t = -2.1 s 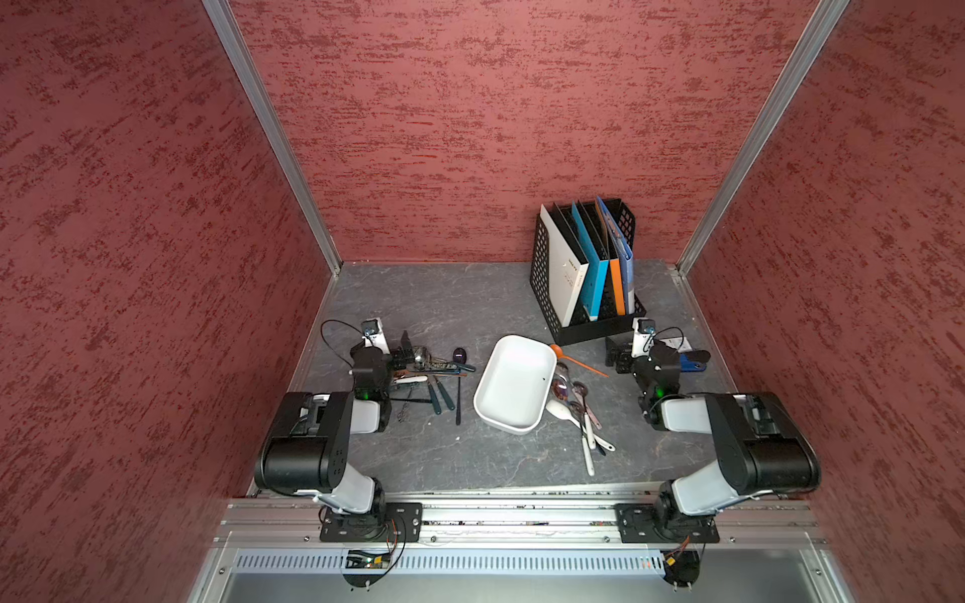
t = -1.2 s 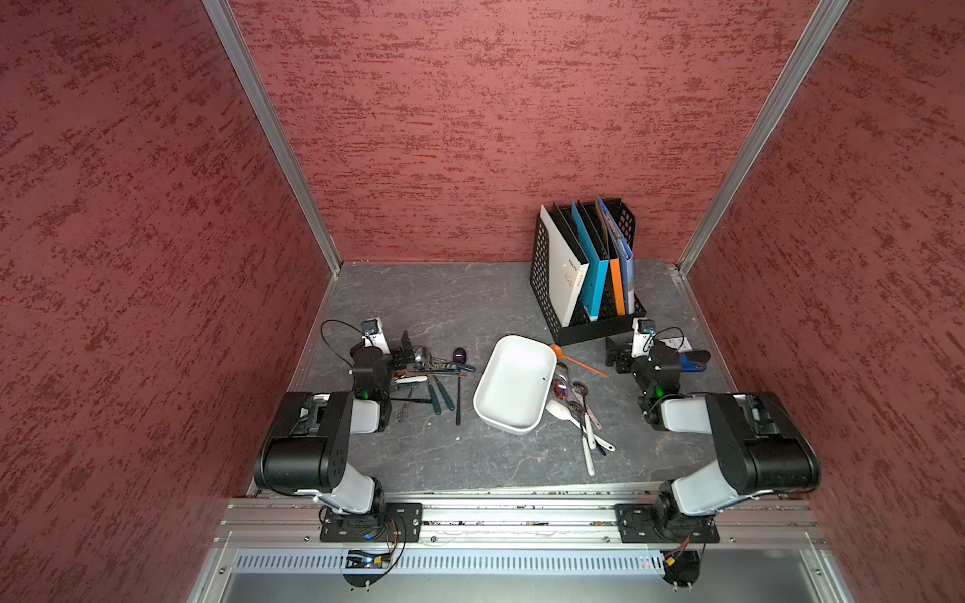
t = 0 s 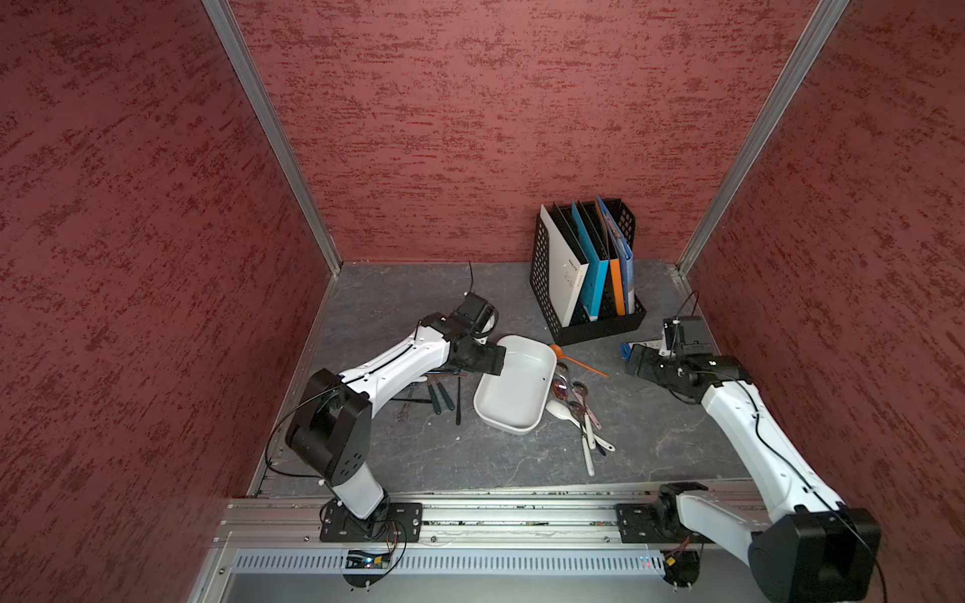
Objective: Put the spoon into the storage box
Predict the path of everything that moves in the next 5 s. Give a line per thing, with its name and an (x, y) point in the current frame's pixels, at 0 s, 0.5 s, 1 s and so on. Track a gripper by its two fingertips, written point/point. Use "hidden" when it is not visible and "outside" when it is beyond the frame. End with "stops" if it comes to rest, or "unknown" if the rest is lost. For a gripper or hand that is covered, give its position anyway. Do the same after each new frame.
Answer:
steel spoon with white handle: (587, 416) (587, 416) (587, 416) (587, 416) (587, 416) (588, 415) (587, 404) (566, 382) (538, 363) (525, 360) (517, 364)
robot's left gripper: (470, 359)/(501, 365) (481, 371)/(498, 372) (469, 370)/(476, 368) (467, 365)/(486, 361) (449, 349)/(470, 344) (444, 355)/(466, 351) (442, 358)/(463, 353) (436, 372)/(456, 364) (444, 391)/(462, 388) (452, 405)/(470, 404) (459, 398)/(477, 396)
robot's right gripper: (627, 361)/(666, 375) (594, 386)/(630, 392) (589, 408)/(615, 413) (588, 420)/(606, 422) (588, 429)/(600, 430) (587, 431)/(596, 432) (588, 426)/(593, 426) (580, 402)/(586, 402) (534, 378)/(539, 377) (517, 376)/(522, 376) (522, 379)/(526, 378)

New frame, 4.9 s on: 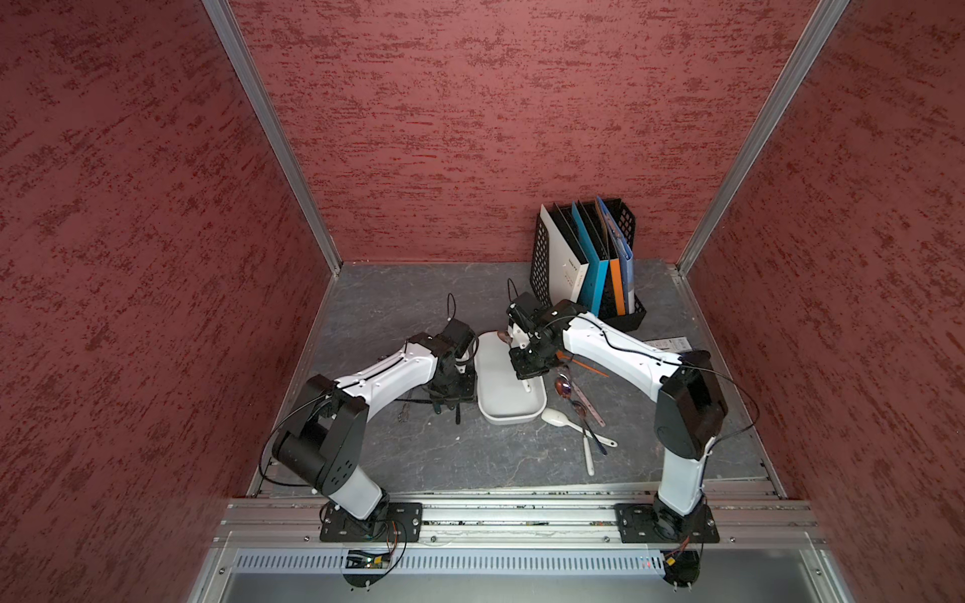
white storage box: (510, 377) (512, 377) (513, 377) (516, 377) (517, 377) (514, 373) (506, 363) (499, 353) stops
robot's left gripper: (458, 402)/(476, 401) (448, 384)/(468, 380) (449, 381)/(469, 377) (462, 382)/(483, 379) (475, 378)/(495, 376) (475, 355)/(485, 354) (467, 336)/(475, 335) (460, 335)/(472, 333) (449, 337)/(468, 335) (440, 353)/(460, 351) (439, 355)/(459, 353)
robot's right gripper: (520, 375)/(525, 374) (527, 390)/(531, 389) (526, 392)/(530, 390) (520, 387)/(537, 381) (529, 370)/(551, 363) (559, 395)/(582, 388) (566, 398)/(590, 392) (571, 408)/(590, 403) (583, 435)/(599, 434) (581, 447)/(593, 446) (584, 452)/(592, 452)

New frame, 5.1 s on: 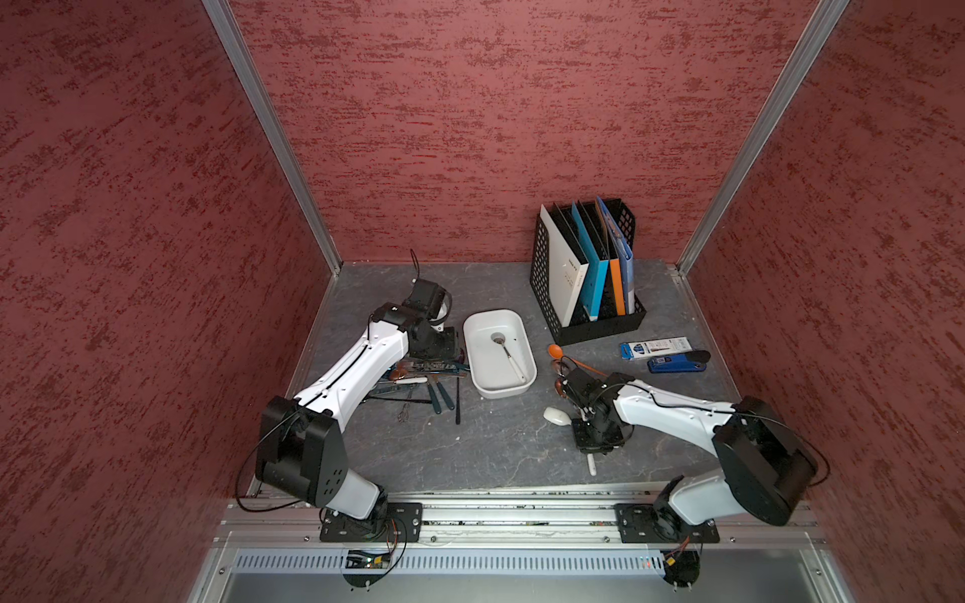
steel spoon with white handle: (587, 440) (584, 442) (567, 439) (550, 414) (515, 350) (508, 350) (514, 359) stops
robot's left gripper: (439, 355)/(459, 353) (438, 356)/(459, 353) (436, 354)/(457, 350) (435, 355)/(455, 350) (433, 367)/(453, 361) (430, 372)/(450, 365) (430, 372)/(450, 365) (430, 373)/(451, 366) (438, 370)/(461, 365) (459, 380)/(485, 377) (476, 378)/(491, 377)
robot's right gripper: (585, 452)/(592, 452) (582, 454)/(587, 453) (566, 452)/(570, 451) (554, 430)/(559, 429) (518, 361)/(522, 360) (513, 356)/(517, 355) (521, 364)/(525, 363) (519, 364)/(525, 362) (512, 360)/(528, 355) (543, 356)/(562, 347) (571, 397)/(590, 389)

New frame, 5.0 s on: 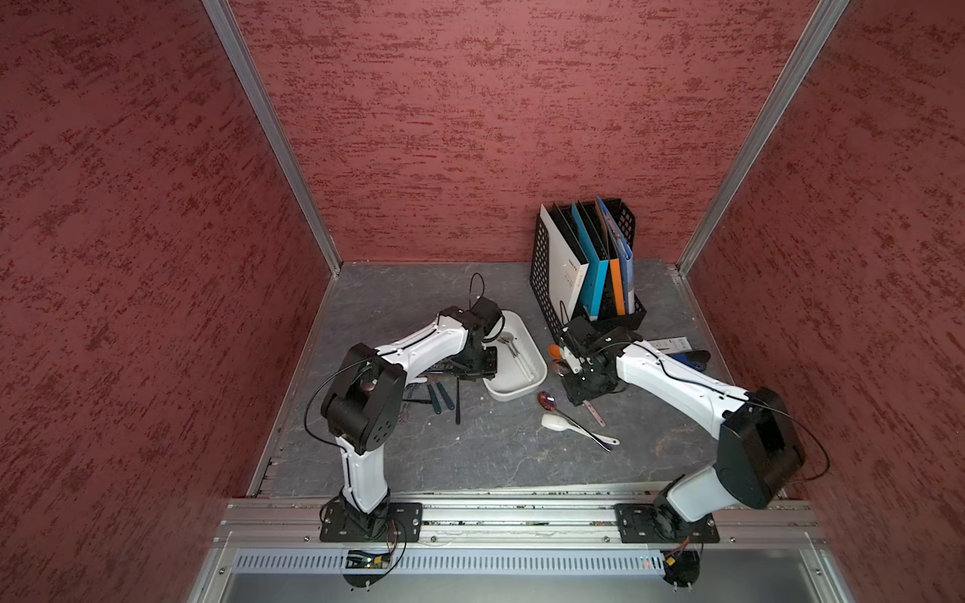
copper spoon with dark handle: (574, 421) (574, 421) (574, 421) (574, 421) (576, 422) (576, 422) (573, 424) (565, 415) (552, 381) (515, 353) (505, 361)
robot's left gripper: (476, 378)/(491, 377) (478, 380)/(484, 381) (466, 378)/(481, 380) (452, 361)/(472, 361) (438, 368)/(458, 366) (437, 368)/(457, 366) (432, 367)/(452, 364) (433, 366)/(453, 363) (433, 367)/(452, 363) (430, 379)/(450, 374) (430, 379)/(450, 375)
robot's right gripper: (571, 398)/(591, 390) (575, 413)/(594, 407) (573, 415)/(589, 411) (573, 420)/(588, 416) (570, 425)/(584, 421) (570, 427)/(578, 425) (572, 427)/(575, 426) (565, 420)/(567, 420) (553, 381)/(555, 380) (515, 354)/(517, 353) (505, 361)/(507, 360)

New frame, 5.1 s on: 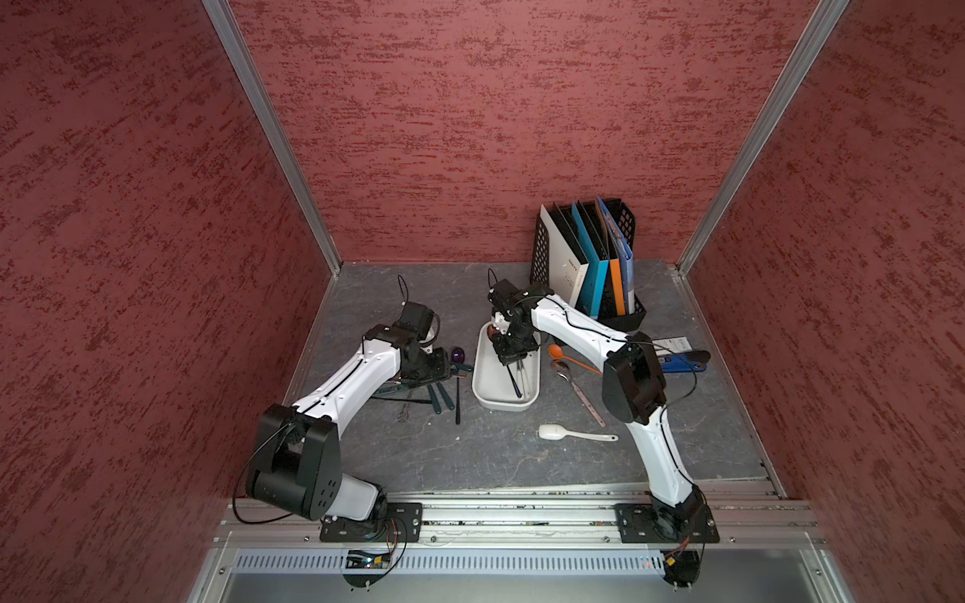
robot's right gripper: (505, 362)/(507, 362) (509, 375)/(511, 375) (508, 377)/(516, 375) (511, 363)/(529, 358) (558, 408)/(581, 394) (563, 420)/(589, 406) (567, 428)/(594, 419) (574, 443)/(602, 435) (561, 435)/(588, 422) (555, 436)/(577, 426) (559, 434)/(575, 429)

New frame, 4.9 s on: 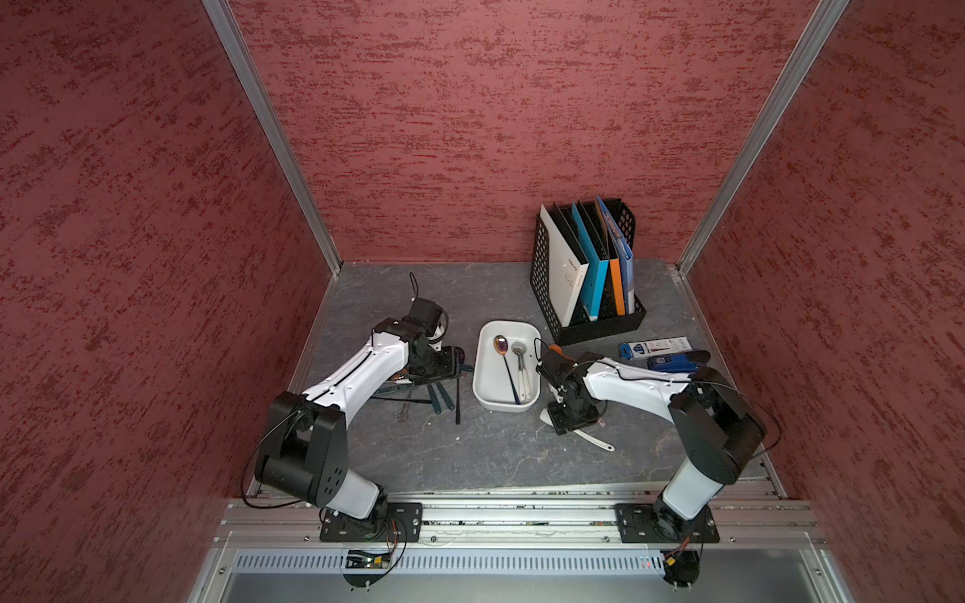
white plastic spoon: (576, 431) (575, 432) (573, 434) (570, 439) (552, 414) (531, 380) (513, 362) (513, 368) stops
robot's left gripper: (437, 379)/(460, 374) (438, 377)/(461, 373) (439, 378)/(461, 373) (439, 378)/(461, 373) (437, 375)/(459, 370) (437, 386)/(460, 382) (433, 390)/(456, 386) (432, 392)/(455, 388) (434, 394)/(458, 390) (453, 367)/(477, 364) (471, 352)/(491, 350)
robot's right gripper: (558, 434)/(576, 428) (564, 433)/(574, 431) (567, 434)/(573, 432) (566, 435)/(570, 433) (566, 424)/(569, 422) (532, 374)/(535, 373) (509, 361)/(512, 360) (511, 365)/(515, 364) (508, 367)/(516, 365) (514, 351)/(531, 346) (559, 384)/(580, 377)

